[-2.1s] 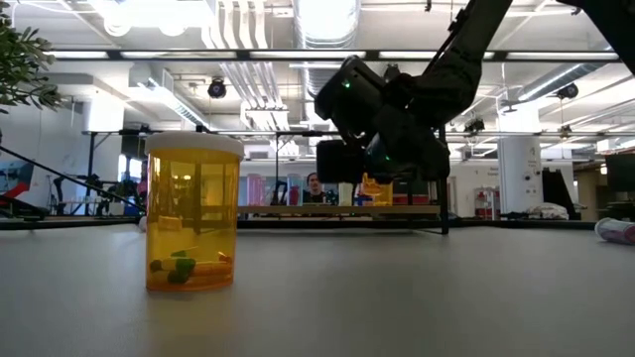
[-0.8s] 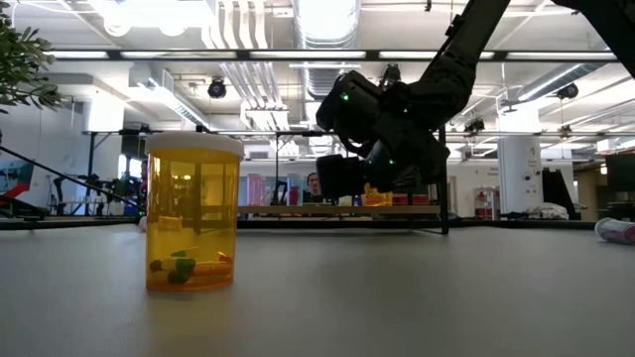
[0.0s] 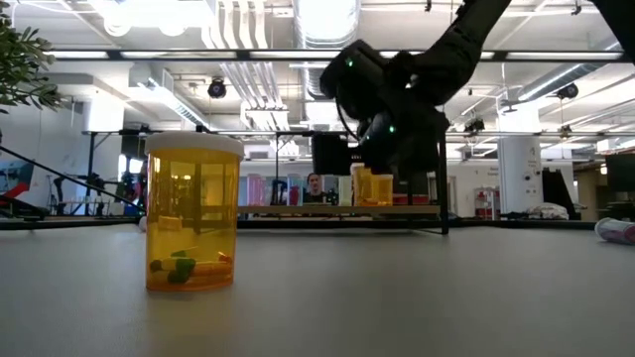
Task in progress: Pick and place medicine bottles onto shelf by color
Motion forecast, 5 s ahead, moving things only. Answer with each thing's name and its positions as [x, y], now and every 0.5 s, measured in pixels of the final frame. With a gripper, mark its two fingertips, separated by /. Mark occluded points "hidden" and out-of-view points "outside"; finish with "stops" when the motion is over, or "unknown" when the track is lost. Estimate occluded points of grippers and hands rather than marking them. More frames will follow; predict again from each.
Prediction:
robot's right gripper: [343, 171]/[375, 171] [346, 141]/[378, 144] [355, 144]/[389, 157] [346, 128]/[377, 139] [349, 130]/[378, 140] [348, 130]/[377, 140] [346, 130]/[381, 142] [345, 151]/[381, 160] [341, 167]/[378, 173] [344, 166]/[373, 171] [349, 167]/[371, 171]

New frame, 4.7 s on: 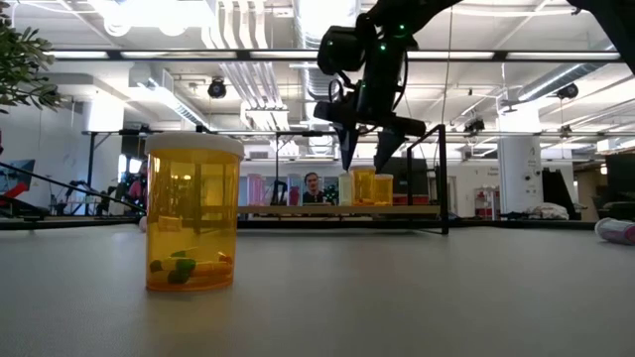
tall amber pill bottle: [363, 185] [370, 185] [377, 184] [383, 184] stops
robot's right gripper: [346, 167]/[373, 171] [350, 167]/[371, 171] [359, 165]/[378, 167] [372, 169]/[387, 169] [379, 172]/[389, 172] [376, 174]/[384, 174] [372, 175]/[380, 174] [371, 175]/[382, 174] [368, 153]/[381, 152] [371, 99]/[391, 104] [381, 71]/[405, 81]

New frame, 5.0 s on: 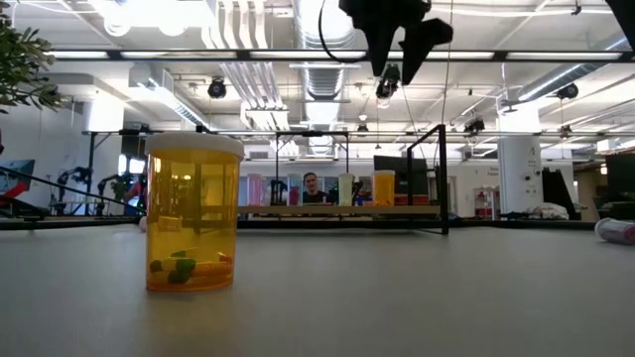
clear bottle with pink pills: [618, 231] [618, 231] [618, 231] [618, 231] [618, 231] [618, 231] [611, 230] [569, 203] [456, 100] [359, 25] hidden
robot's right gripper: [381, 71]/[405, 81] [422, 50]/[457, 62] [566, 101]/[618, 92] [601, 179]/outside [622, 232]/outside [624, 240]/outside [633, 241]/outside [582, 204]/[600, 206] [452, 86]/[462, 95] [365, 29]/[370, 39] outside/[319, 2]

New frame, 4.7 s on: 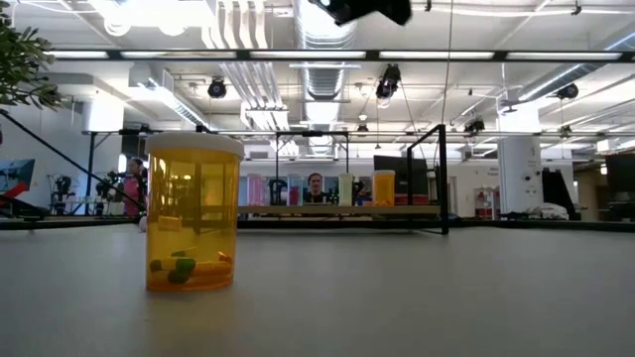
clear bottle with pink pills: [322, 3] hidden hidden hidden hidden hidden hidden hidden hidden [318, 44] [301, 148]
robot's left gripper: outside outside outside outside outside outside outside outside outside [318, 27]/[322, 20] [302, 137]/[307, 136]
robot's right gripper: [334, 9]/[339, 18] outside outside outside outside outside outside outside outside outside outside/[391, 8]

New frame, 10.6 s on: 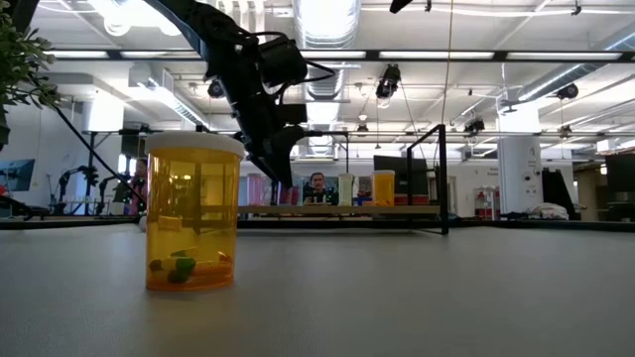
robot's left gripper: [285, 183]/[291, 184] [285, 183]/[291, 185] [287, 182]/[293, 183] [289, 182]/[294, 183] [284, 183]/[291, 184] [299, 159]/[307, 157] [305, 108]/[312, 101] [285, 42]/[291, 30] [272, 15]/[276, 1] [276, 0]/outside outside
robot's right gripper: outside/[392, 12] outside/[391, 11] outside/[391, 11] outside/[391, 11] outside/[391, 11] outside/[395, 13] outside/[437, 2] outside outside outside outside

